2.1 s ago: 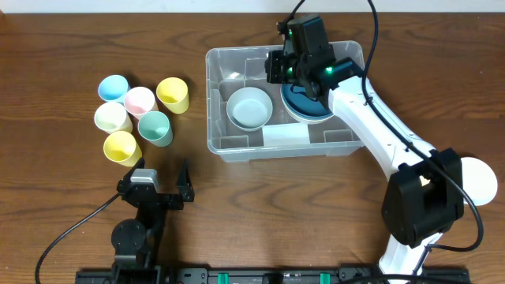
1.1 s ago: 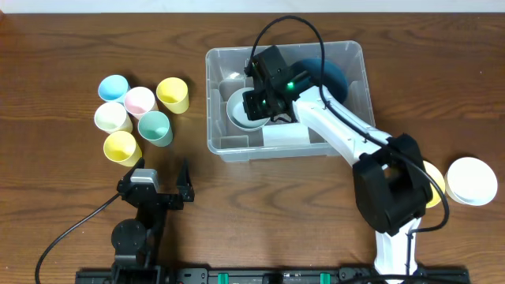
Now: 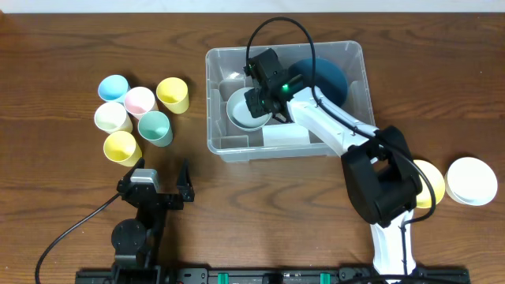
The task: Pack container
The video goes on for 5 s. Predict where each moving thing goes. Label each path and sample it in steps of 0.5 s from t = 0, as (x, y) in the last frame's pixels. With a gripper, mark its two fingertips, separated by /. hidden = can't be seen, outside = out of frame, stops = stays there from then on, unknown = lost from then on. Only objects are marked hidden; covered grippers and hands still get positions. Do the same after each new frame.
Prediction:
robot's right gripper: (254, 102)/(261, 99) (253, 100)/(260, 98) (252, 93)/(260, 90) (250, 89)/(259, 85) (238, 62)/(253, 57) (342, 62)/(361, 66) (417, 84)/(435, 94) (445, 129)/(462, 142) (465, 182)/(476, 200) (483, 187)/(491, 204) (472, 192)/(479, 208)

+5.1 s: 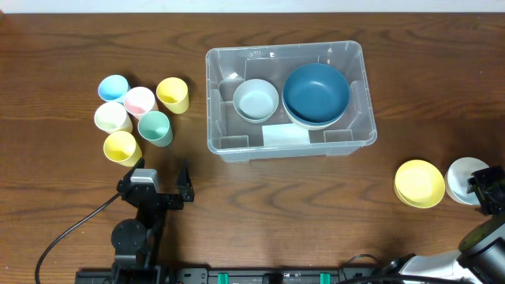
small white bowl: (471, 181) (465, 167) (480, 134) (437, 77) (330, 49) (261, 73) (254, 85) (253, 94) (256, 98) stops
small yellow bowl: (419, 184) (407, 186) (406, 187) (405, 188) (405, 188) (405, 188) hidden (405, 188) stops
robot's right gripper: (471, 193)/(478, 208) (471, 199)/(471, 199) (485, 181)/(485, 181) (480, 96)/(480, 96) (340, 47)/(340, 47) (282, 81)/(282, 81) (273, 91)/(273, 91) (270, 93)/(276, 94) (269, 92)/(277, 92) (372, 73)/(385, 78) (431, 133)/(444, 144)

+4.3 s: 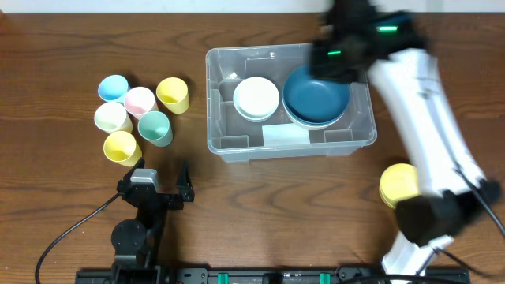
small yellow bowl: (405, 188) (405, 188) (405, 188) (405, 188) (405, 188) (405, 186) (426, 161) (417, 119) (338, 101) (273, 88) (266, 92)
robot's right gripper: (311, 70)/(323, 72) (428, 106)/(442, 116) (417, 175)/(427, 186) (429, 189)/(439, 201) (417, 199)/(426, 210) (420, 203)/(420, 203) (441, 183)/(441, 183) (454, 119)/(454, 119) (347, 73)/(348, 74) (286, 96)/(287, 96) (277, 100)/(278, 100)

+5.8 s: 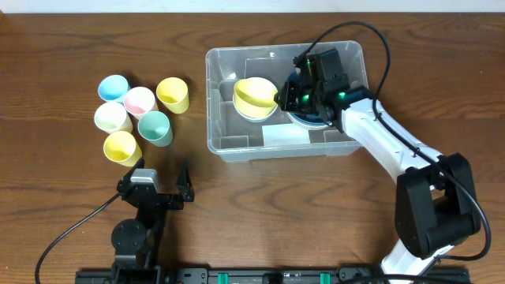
robot's left gripper: (144, 159)/(185, 160) (144, 159)/(185, 160) (144, 159)/(185, 160) (144, 159)/(185, 160) (144, 159)/(185, 160) (144, 159)/(185, 160) (144, 159)/(185, 160) (142, 159)/(183, 160) (142, 163)/(184, 164) (134, 137)/(179, 137) (150, 130)/(189, 130)
robot's right gripper: (275, 98)/(280, 99) (248, 110)/(259, 109) (253, 113)/(267, 108) (254, 117)/(265, 112) (253, 114)/(264, 110) (266, 62)/(289, 56) (408, 51)/(444, 75) (442, 87)/(472, 118) stops

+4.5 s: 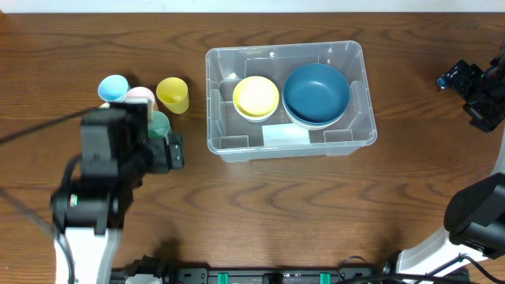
small yellow bowl: (256, 96) (256, 96) (256, 96) (256, 96) (256, 96) (256, 96) (256, 96) (256, 98) (256, 104) (256, 111) (256, 117)
mint green cup: (155, 129) (155, 129) (155, 129) (156, 129) (156, 132) hidden (260, 115) hidden hidden hidden (295, 145)
clear plastic bin: (289, 101) (289, 101) (289, 101) (289, 101) (289, 101) (289, 101) (289, 101) (289, 102) (289, 107) (290, 112) (290, 117)
robot's left gripper: (134, 137)/(179, 137) (150, 130)/(189, 130) (159, 124)/(190, 125) (167, 131)/(183, 131) (172, 135)/(173, 135) (154, 115)/(155, 115) (251, 118)/(252, 118) (292, 139)/(293, 140) (299, 146)/(300, 146) (297, 142)/(305, 149) (281, 125)/(294, 135)

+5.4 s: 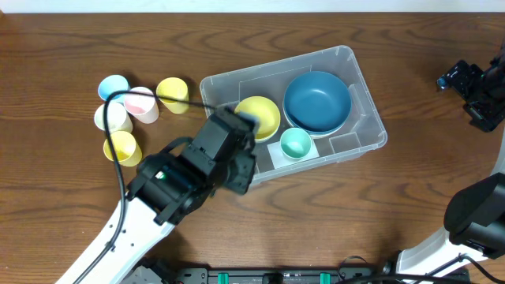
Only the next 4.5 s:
small pale blue bowl: (257, 120) (257, 120) (257, 120) (256, 112) (255, 103) stops
small white bowl: (257, 118) (257, 118) (257, 118) (256, 110) (255, 101) stops
small yellow bowl: (256, 117) (256, 117) (256, 117) (256, 108) (256, 99) stops
mint green cup: (295, 144) (294, 144) (294, 144) (288, 138) (282, 131) stops
clear plastic bin: (290, 117) (290, 117) (290, 117) (289, 110) (287, 105) stops
robot's left gripper: (239, 155)/(255, 162) (244, 189)/(259, 194) (253, 197)/(268, 202) (247, 177)/(265, 183) (238, 158)/(256, 162) (231, 164)/(251, 168) (185, 119)/(212, 118) (147, 82)/(177, 78) (163, 91)/(192, 92) (159, 102)/(183, 92)

